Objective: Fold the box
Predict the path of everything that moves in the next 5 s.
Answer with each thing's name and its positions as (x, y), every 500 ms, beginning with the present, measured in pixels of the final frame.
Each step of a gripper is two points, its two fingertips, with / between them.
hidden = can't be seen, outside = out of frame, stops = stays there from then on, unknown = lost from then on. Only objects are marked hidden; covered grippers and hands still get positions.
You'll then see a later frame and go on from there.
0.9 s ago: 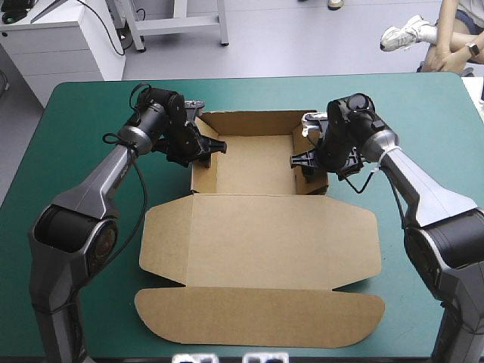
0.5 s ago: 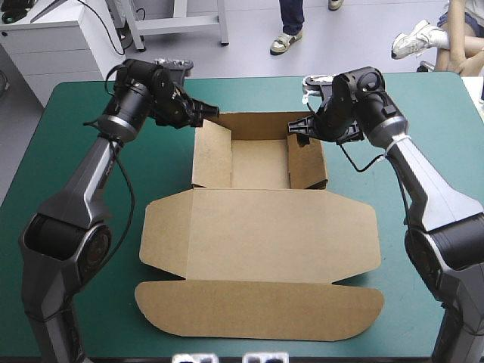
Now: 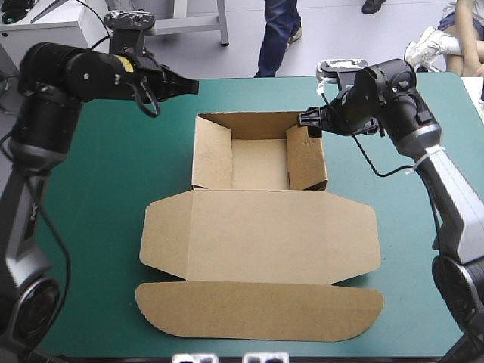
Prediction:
brown cardboard box: (259, 230) (259, 230) (259, 230) (279, 176) (374, 144) (428, 165) (428, 191) (425, 195) stops
left gripper: (178, 86)/(197, 90) (138, 177)/(151, 201) (121, 250)/(131, 289) (124, 267)/(134, 310) (126, 266)/(137, 311) (127, 264)/(137, 310) (127, 264)/(137, 310) (127, 264)/(137, 310) (126, 263)/(137, 309) (126, 261)/(137, 307) (124, 260)/(134, 311)
right gripper: (312, 136)/(321, 130) (310, 161)/(326, 150) (307, 180)/(318, 175) (337, 131)/(345, 128) (434, 108)/(437, 106) (482, 131)/(482, 130) (482, 153)/(482, 151) outside (351, 157)/(364, 133) (358, 210)/(372, 176) (367, 273)/(383, 229)

